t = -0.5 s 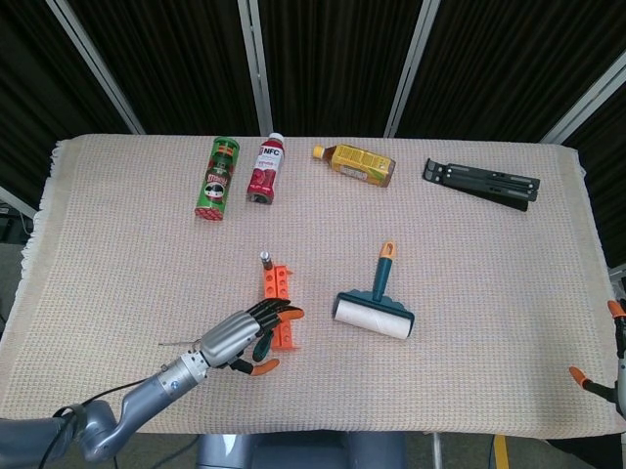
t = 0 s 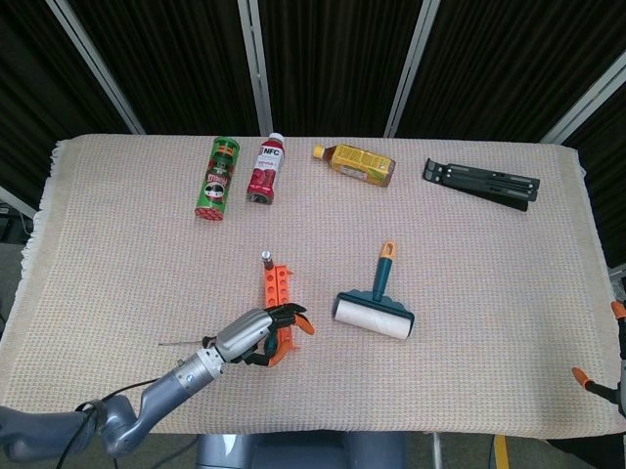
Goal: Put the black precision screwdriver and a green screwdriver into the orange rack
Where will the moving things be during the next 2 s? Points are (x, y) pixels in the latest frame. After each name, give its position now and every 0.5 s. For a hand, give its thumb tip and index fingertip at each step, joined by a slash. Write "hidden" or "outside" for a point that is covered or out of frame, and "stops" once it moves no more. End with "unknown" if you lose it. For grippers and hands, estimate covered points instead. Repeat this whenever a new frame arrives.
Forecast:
green screwdriver: (271, 339) (270, 335) (274, 327) (277, 320) (277, 320)
left hand: (290, 343)/(313, 332) (284, 334)/(309, 335) (287, 322)/(314, 324) (288, 314)/(315, 308) (281, 325)/(303, 278)

